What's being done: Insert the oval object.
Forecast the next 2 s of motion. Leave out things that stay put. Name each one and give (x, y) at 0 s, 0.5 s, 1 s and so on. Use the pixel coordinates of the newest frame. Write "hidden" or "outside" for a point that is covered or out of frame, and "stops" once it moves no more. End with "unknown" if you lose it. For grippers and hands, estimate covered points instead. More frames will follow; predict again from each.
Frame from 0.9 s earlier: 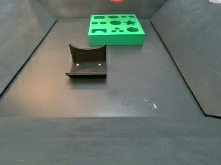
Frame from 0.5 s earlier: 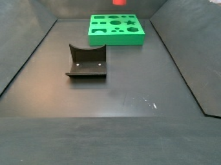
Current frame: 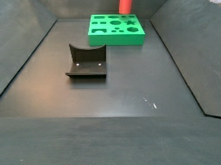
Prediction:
red oval peg: (125, 7) (119, 8) (117, 8) (116, 9) (115, 9)

